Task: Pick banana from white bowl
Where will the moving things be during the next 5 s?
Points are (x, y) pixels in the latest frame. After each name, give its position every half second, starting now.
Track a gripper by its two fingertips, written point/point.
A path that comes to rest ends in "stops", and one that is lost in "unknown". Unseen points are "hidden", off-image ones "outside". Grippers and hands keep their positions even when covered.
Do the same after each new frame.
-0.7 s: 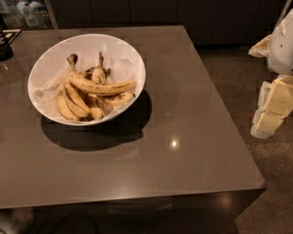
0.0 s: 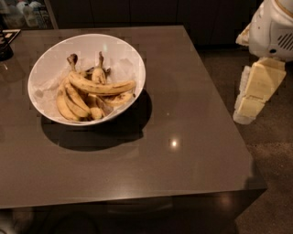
robot gripper: (242, 120)/(238, 42) (226, 112)/(223, 36) (204, 107)/(203, 33) (176, 105)/(176, 32) (157, 104)/(156, 33) (142, 99)/(141, 31) (120, 91)/(118, 31) (110, 90)/(110, 43) (104, 93)/(105, 52) (100, 97)/(102, 59) (97, 101)/(100, 66)

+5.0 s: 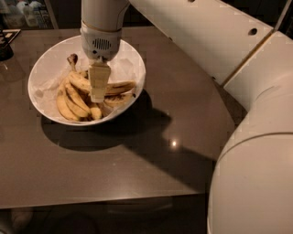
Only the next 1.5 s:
robot gripper: (97, 101)/(100, 66) (100, 99)/(102, 74) (100, 96)/(102, 82) (103, 94)/(105, 80)

